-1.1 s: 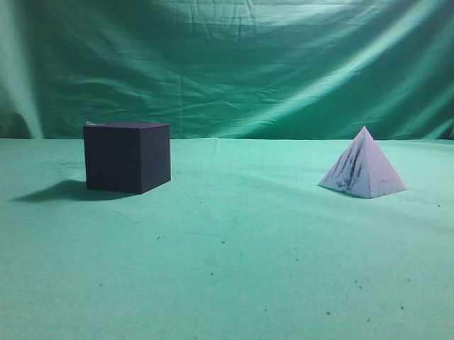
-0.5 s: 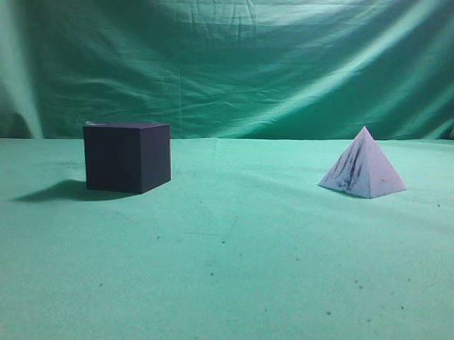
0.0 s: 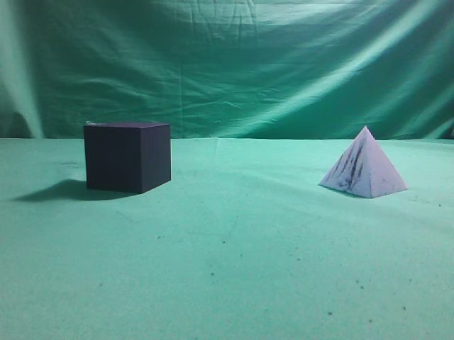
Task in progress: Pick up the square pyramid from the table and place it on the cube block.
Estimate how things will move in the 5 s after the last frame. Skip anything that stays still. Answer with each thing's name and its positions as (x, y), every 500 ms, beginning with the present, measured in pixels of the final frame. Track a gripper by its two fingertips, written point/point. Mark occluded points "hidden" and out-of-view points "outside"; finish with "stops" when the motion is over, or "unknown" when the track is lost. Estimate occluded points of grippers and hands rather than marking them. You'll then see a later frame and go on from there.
white marbled square pyramid: (363, 168) (363, 168) (363, 168) (363, 168) (363, 168) (363, 168) (363, 168) (356, 130) (347, 80) (230, 3) (133, 69)
black robot gripper: outside outside outside (383, 54)/(440, 69) (374, 88)/(429, 98) (364, 131)/(415, 133) (353, 175)/(401, 168) (344, 145)/(388, 137) (335, 92)/(375, 85) outside (119, 84)/(161, 73)

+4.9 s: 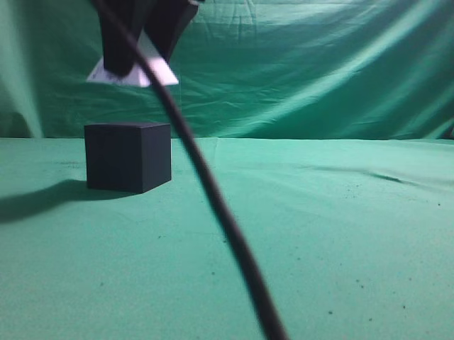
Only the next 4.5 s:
white marbled square pyramid: (132, 60) (132, 89) (126, 100) stops
black robot gripper: (118, 74)/(160, 64) (118, 105)/(157, 93) (112, 115)/(151, 103) (95, 51)/(146, 51) outside outside outside outside outside outside

